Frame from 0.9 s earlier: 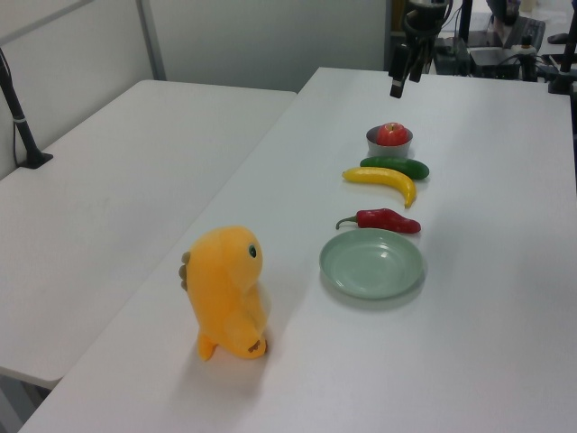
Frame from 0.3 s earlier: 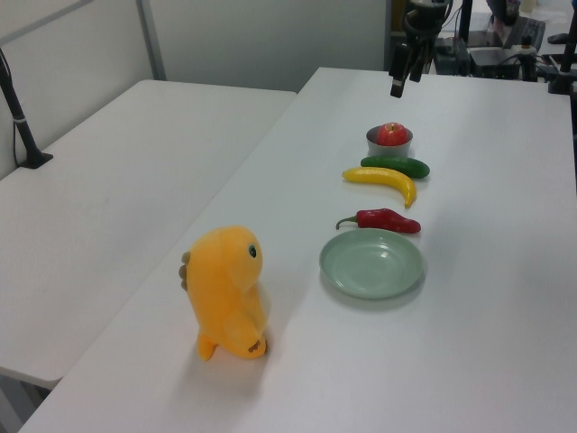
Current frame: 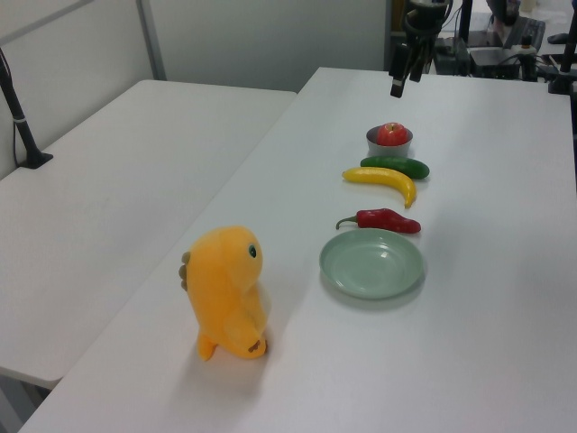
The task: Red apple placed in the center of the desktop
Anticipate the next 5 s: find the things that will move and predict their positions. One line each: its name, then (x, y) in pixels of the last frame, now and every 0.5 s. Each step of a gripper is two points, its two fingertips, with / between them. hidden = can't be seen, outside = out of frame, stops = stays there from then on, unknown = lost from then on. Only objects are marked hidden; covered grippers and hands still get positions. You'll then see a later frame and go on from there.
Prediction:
red apple: (391, 137) (391, 137) (391, 137) (391, 137) (391, 137) (391, 137) (391, 137) (391, 137) (386, 125) (384, 123) (391, 132)
gripper: (414, 81)/(396, 95) (401, 79)/(382, 93) (389, 86)/(370, 100) (400, 87)/(382, 101) (412, 100)/(394, 116) (409, 112)/(392, 129) (405, 119)/(389, 136) (400, 126)/(389, 139) (395, 116)/(384, 128) (385, 100)/(373, 112) (400, 116)/(391, 130)

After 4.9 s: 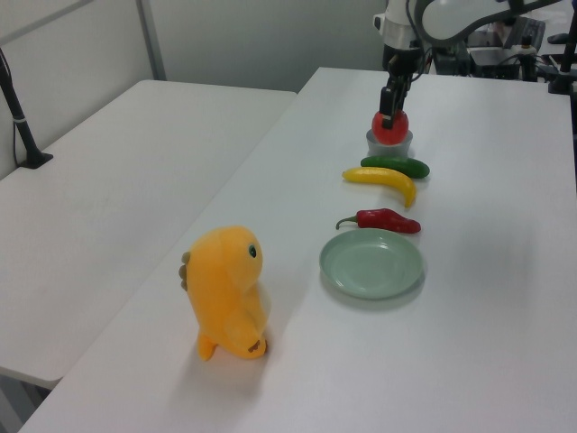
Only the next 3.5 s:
red apple: (389, 127) (398, 157) (391, 171) (387, 182) (389, 189) stops
gripper: (397, 114)/(388, 127) (403, 142)/(396, 156) (396, 161)/(389, 176) (391, 168)/(385, 183) (392, 175)/(386, 191) (393, 168)/(385, 190) (400, 116)/(388, 136) (406, 82)/(386, 93)

